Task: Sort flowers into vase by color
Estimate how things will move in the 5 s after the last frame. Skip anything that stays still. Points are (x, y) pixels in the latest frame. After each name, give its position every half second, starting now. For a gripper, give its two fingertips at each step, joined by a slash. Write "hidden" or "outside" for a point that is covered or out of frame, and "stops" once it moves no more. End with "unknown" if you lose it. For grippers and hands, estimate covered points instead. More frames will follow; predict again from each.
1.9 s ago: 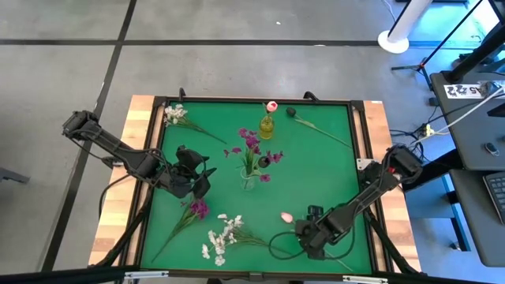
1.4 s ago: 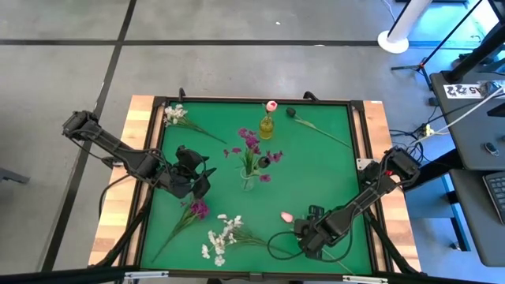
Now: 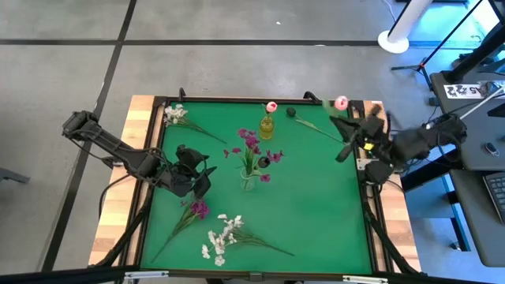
long pink tulip: (334, 110) (303, 95) (283, 86) (275, 88) (270, 93) stops
robot's left gripper: (210, 157)/(216, 167) (210, 156)/(216, 166) (209, 152)/(216, 162) (212, 142)/(220, 151) (212, 141)/(220, 150) (213, 142)/(220, 151) (212, 140)/(220, 149) (211, 133)/(219, 142) (213, 135)/(220, 144) stops
robot's right gripper: (330, 117)/(330, 116) (299, 99)/(299, 99) (282, 84)/(282, 84) (274, 92)/(274, 92) (270, 96)/(270, 96) (268, 106)/(268, 103) (277, 108)/(278, 98) (296, 130)/(296, 118) (300, 202)/(296, 188) (286, 231)/(283, 216) (268, 252)/(264, 237)

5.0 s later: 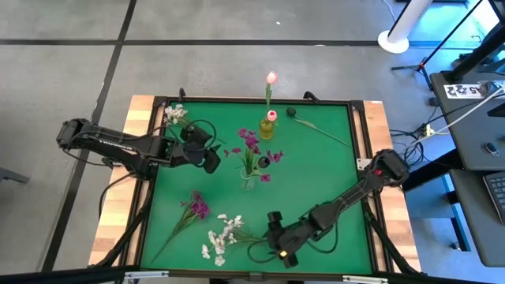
white flower bunch: (235, 240) (235, 238) (236, 242) (233, 245) (235, 234) (256, 165) (271, 122) (282, 97) (289, 79) (278, 85) (271, 93)
robot's right gripper: (268, 252)/(264, 237) (260, 241)/(259, 227) (261, 238)/(261, 236) (255, 241)/(255, 241) (262, 231)/(262, 230) (272, 168)/(272, 167) (273, 93)/(273, 93) (294, 79)/(294, 78) (282, 85)/(283, 84) (274, 92)/(274, 92) (268, 99)/(268, 99)

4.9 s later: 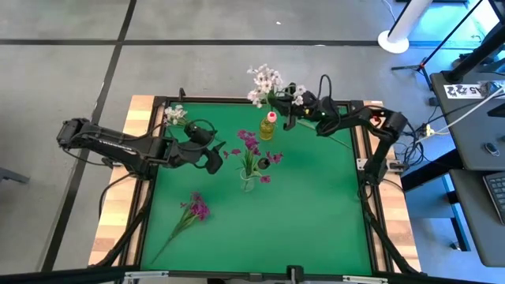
white flower bunch: (272, 92) (264, 94) (275, 88) (296, 89) (294, 88) (290, 88) (286, 86) (278, 82) (270, 78) (261, 73) (241, 74)
robot's left gripper: (218, 132)/(225, 142) (218, 133)/(225, 142) (223, 125)/(231, 136) (234, 100)/(239, 113) (262, 80)/(265, 93) (279, 81)/(281, 94) (280, 83)/(281, 93) (279, 88)/(279, 88) (260, 76)/(260, 76) (256, 78)/(256, 78) (242, 78)/(242, 78)
robot's right gripper: (270, 98)/(270, 98) (265, 102)/(265, 102) (268, 94)/(268, 94) (284, 90)/(284, 89) (282, 91)/(282, 91) (281, 93)/(281, 92) (279, 95)/(279, 95) (279, 101)/(278, 98) (293, 102)/(287, 90) (294, 111)/(288, 102) (299, 109)/(295, 100)

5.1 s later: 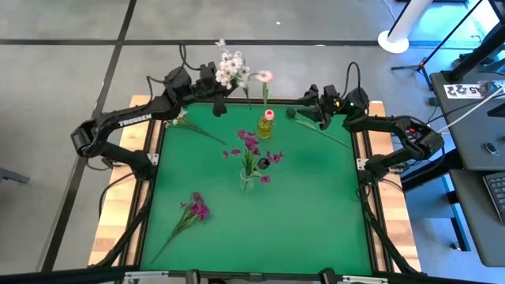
long pink tulip: (266, 94) (266, 94) (266, 94) (266, 94) (264, 94) (259, 94) (254, 94) stops
white flower bunch: (236, 74) (248, 80) (252, 84) (255, 86) (256, 91) (258, 99) (260, 106) stops
yellow glass vase: (265, 126) (265, 126) (265, 126) (265, 126) (263, 126) (258, 127) (254, 127) stops
robot's left gripper: (243, 81)/(243, 81) (254, 88)/(254, 88) (259, 93)/(259, 93) (260, 92)/(260, 92) (260, 98)/(260, 98) (259, 107)/(259, 107) (257, 111)/(257, 114) (254, 111)/(255, 118) (238, 106)/(242, 116) (223, 111)/(228, 122) (224, 115)/(229, 126)
robot's right gripper: (298, 109)/(295, 101) (294, 110)/(293, 102) (294, 110)/(293, 102) (294, 111)/(293, 103) (293, 112)/(292, 105) (293, 112)/(292, 104) (293, 112)/(292, 104) (293, 112)/(292, 104) (293, 112)/(292, 104) (304, 116)/(310, 110) (309, 127)/(314, 119)

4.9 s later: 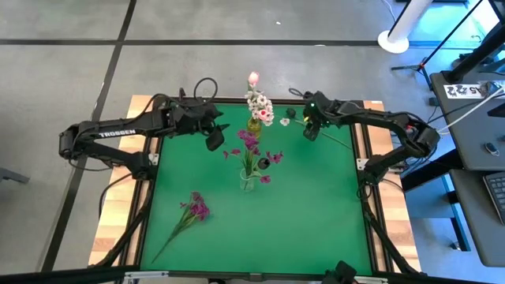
black tulip: (312, 127) (312, 127) (312, 127) (310, 130) (309, 116) (308, 92) (311, 90) (319, 111) (327, 133) (295, 164) (257, 167)
robot's left gripper: (223, 115)/(229, 125) (225, 119)/(230, 129) (225, 119)/(230, 130) (221, 121)/(227, 131) (213, 120)/(218, 131) (201, 119)/(205, 130) (214, 132)/(214, 145) (224, 149)/(224, 161) (229, 165)/(230, 176) (232, 170)/(235, 180) (228, 174)/(230, 185)
robot's right gripper: (309, 125)/(314, 117) (312, 130)/(317, 124) (313, 132)/(317, 126) (312, 133)/(312, 133) (298, 133)/(298, 133) (302, 110)/(302, 110) (322, 97)/(322, 97) (327, 122)/(327, 122) (319, 140)/(319, 140) (283, 169)/(283, 169) (245, 170)/(245, 170)

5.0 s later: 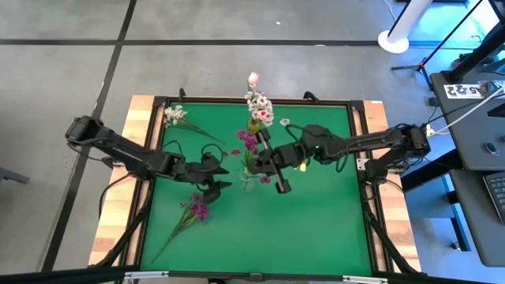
black tulip: (257, 166) (250, 167) (243, 163) (237, 159) (236, 160) (235, 160) (234, 160) (234, 158) (235, 155) (240, 155) (240, 155)
clear glass vase: (247, 181) (247, 181) (247, 181) (247, 181) (247, 181) (247, 181) (247, 181) (247, 180) (249, 180) (251, 178) (243, 170)
purple flower bunch: (252, 154) (252, 154) (251, 152) (251, 151) (251, 151) (252, 151) (250, 152) (249, 153) (256, 150) (274, 143) (274, 139)
black tulip: (259, 167) (259, 167) (259, 167) (259, 167) (259, 167) (259, 167) (258, 166) (259, 165) (265, 161) (279, 146) (279, 143)
robot's left gripper: (229, 174)/(231, 184) (216, 164)/(214, 178) (228, 162)/(227, 178) (237, 153)/(240, 169) (236, 156)/(238, 163) (237, 161)/(237, 161) (235, 161)/(235, 161) (235, 161)/(235, 161) (238, 159)/(238, 159) (241, 162)/(241, 162) (241, 162)/(241, 162)
robot's right gripper: (245, 170)/(245, 170) (243, 170)/(243, 170) (237, 161)/(237, 161) (237, 163)/(237, 163) (237, 165)/(237, 165) (238, 167)/(237, 165) (246, 177)/(241, 162) (271, 175)/(263, 156) (293, 172)/(284, 153) (287, 175)/(279, 157) (284, 167)/(280, 150)

